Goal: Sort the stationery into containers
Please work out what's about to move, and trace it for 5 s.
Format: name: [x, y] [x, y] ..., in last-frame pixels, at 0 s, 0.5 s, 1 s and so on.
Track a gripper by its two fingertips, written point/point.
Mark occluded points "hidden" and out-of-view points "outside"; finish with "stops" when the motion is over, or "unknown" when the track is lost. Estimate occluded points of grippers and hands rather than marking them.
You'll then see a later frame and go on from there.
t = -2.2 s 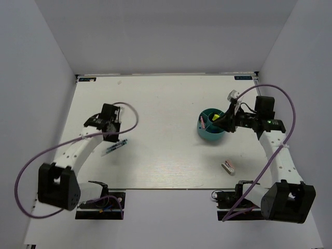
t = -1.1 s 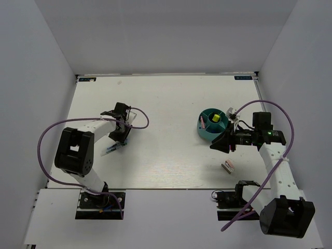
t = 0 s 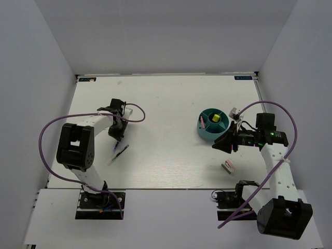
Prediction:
blue pen: [116, 146] [170, 116] [224, 107] [234, 105] [230, 110] [225, 113] stops
green pen: [118, 155] [118, 155] hidden hidden hidden hidden hidden hidden [118, 155] [118, 155] [134, 147]
robot's left gripper: [120, 140]/[120, 140] [179, 109]/[179, 109] [229, 100]/[229, 100] [236, 101]/[236, 101] [232, 105]/[232, 105] [226, 110]/[228, 110] [225, 105]/[231, 108] [180, 105]/[185, 107] [124, 151]/[132, 153] [119, 149]/[126, 151] [121, 150]/[124, 150]
robot's right gripper: [212, 145]/[214, 141] [228, 136]/[228, 136] [257, 127]/[257, 127] [258, 128]/[258, 128] [260, 128]/[260, 128] [260, 128]/[260, 128] [260, 128]/[260, 128] [240, 131]/[240, 131] [224, 136]/[226, 135] stops

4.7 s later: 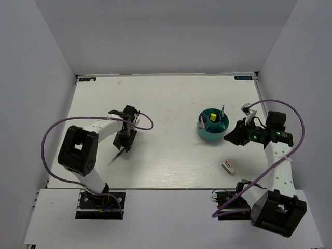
green pen: [118, 155] [144, 142] [169, 129] [214, 119] [226, 109] [229, 108] hidden hidden hidden [221, 112] [221, 112]
robot's left gripper: [120, 149]/[126, 151] [121, 149]/[122, 150] [154, 127]/[154, 127] [216, 112]/[216, 112] [232, 96]/[233, 96] [229, 106]/[229, 106] [227, 108]/[227, 108] [221, 107]/[230, 111] [203, 105]/[212, 110] [134, 136]/[149, 141] [123, 149]/[139, 154]
robot's right gripper: [224, 137]/[226, 135] [225, 136]/[227, 135] [228, 135]/[228, 135] [254, 130]/[254, 130] [258, 131]/[258, 131] [260, 131]/[260, 131] [261, 132]/[261, 132] [259, 132]/[259, 132] [232, 141]/[234, 140] [227, 160]/[231, 157] [227, 160]/[232, 157]

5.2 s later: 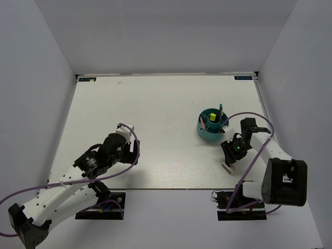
pink and white mini stapler: [228, 167] [229, 162] [231, 153] [231, 127] [223, 102] [210, 97] [207, 99] [206, 104] [206, 109] [206, 112] [205, 116]
robot's right gripper: [226, 163]/[231, 160] [227, 163]/[230, 162] [228, 150]/[231, 148] [229, 122]/[232, 119] [221, 97]/[224, 95] [208, 95]/[210, 93] [204, 97]/[206, 95] [204, 102]/[206, 99] [204, 106]/[206, 103] [204, 110]/[206, 107] [203, 111]/[208, 104]

